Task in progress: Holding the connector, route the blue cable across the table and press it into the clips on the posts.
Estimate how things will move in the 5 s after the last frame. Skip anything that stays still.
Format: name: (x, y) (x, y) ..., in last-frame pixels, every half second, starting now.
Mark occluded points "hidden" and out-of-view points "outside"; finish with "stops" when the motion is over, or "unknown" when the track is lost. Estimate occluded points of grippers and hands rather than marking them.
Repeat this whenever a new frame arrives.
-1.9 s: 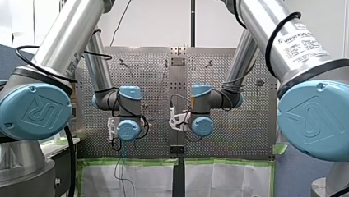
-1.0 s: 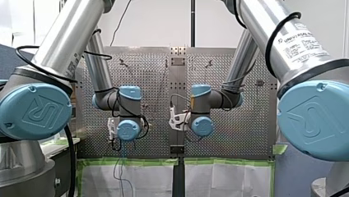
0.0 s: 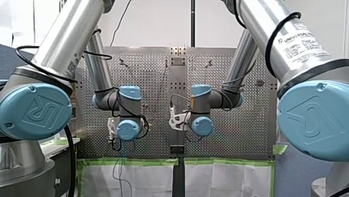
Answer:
thin blue cable with connector: (124, 153) (124, 153) (124, 153) (124, 153) (124, 153) (124, 153) (124, 154) (123, 154) (124, 152) (125, 146) (125, 141)
robot's left gripper: (142, 119) (142, 119) (142, 119) (142, 119) (142, 119) (142, 119) (137, 125) (135, 127) (138, 118) (132, 104) (128, 90)
robot's right gripper: (186, 117) (186, 117) (186, 117) (186, 117) (186, 117) (187, 117) (185, 120) (186, 137) (183, 130) (174, 107) (168, 91)

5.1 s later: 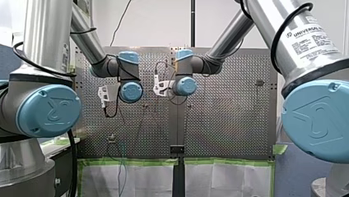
thin blue cable with connector: (125, 140) (123, 136) (123, 133) (123, 130) (122, 127) (122, 127) (121, 127) stops
robot's left gripper: (126, 88) (119, 77) (119, 71) (118, 64) (116, 58) (115, 60) (113, 60) (107, 61) (112, 66) (111, 70) (108, 73)
robot's right gripper: (167, 91) (159, 85) (154, 76) (153, 71) (151, 65) (149, 61) (146, 57) (147, 56) (149, 59) (150, 57) (151, 66)

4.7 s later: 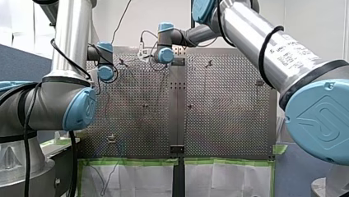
robot's left gripper: (110, 72) (109, 73) (111, 71) (113, 69) (121, 63) (130, 62) (140, 63) (133, 65) (133, 65) (133, 62) (133, 68)
robot's right gripper: (150, 58) (153, 70) (156, 77) (160, 80) (162, 80) (164, 80) (164, 80) (165, 80) (165, 81) (165, 81) (166, 88)

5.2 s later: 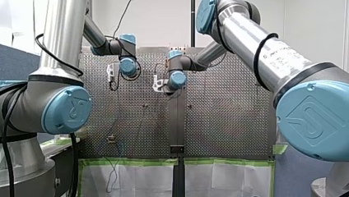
robot's left gripper: (133, 72) (132, 90) (132, 101) (130, 109) (134, 112) (134, 108) (135, 107) (132, 104) (132, 107) (135, 106) (141, 101)
robot's right gripper: (166, 92) (166, 99) (164, 104) (163, 104) (163, 104) (166, 104) (170, 103) (173, 103) (174, 103) (174, 102) (177, 97)

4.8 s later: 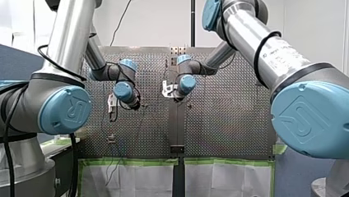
thin blue cable with connector: (123, 121) (123, 120) (124, 120) (124, 120) (124, 120) (124, 120) (124, 120) (125, 118) (125, 114) (124, 113) (123, 111)
robot's left gripper: (138, 104) (149, 98) (162, 100) (158, 103) (158, 106) (158, 108) (157, 108) (157, 98) (157, 86) (156, 71) (155, 60)
robot's right gripper: (176, 98) (179, 97) (181, 97) (181, 98) (181, 98) (181, 97) (181, 97) (182, 84) (183, 72) (185, 61) (185, 58)

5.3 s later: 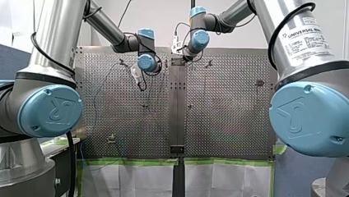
thin blue cable with connector: (122, 110) (123, 110) (123, 109) (123, 108) (125, 107) (125, 106) (127, 106) (128, 105) stops
robot's left gripper: (157, 66) (156, 64) (156, 66) (155, 64) (155, 67) (154, 67) (162, 57) (173, 52) (178, 57) (178, 61) (179, 66)
robot's right gripper: (185, 58) (185, 59) (190, 60) (193, 63) (194, 66) (198, 73) (205, 76) (207, 77) (208, 78) stops

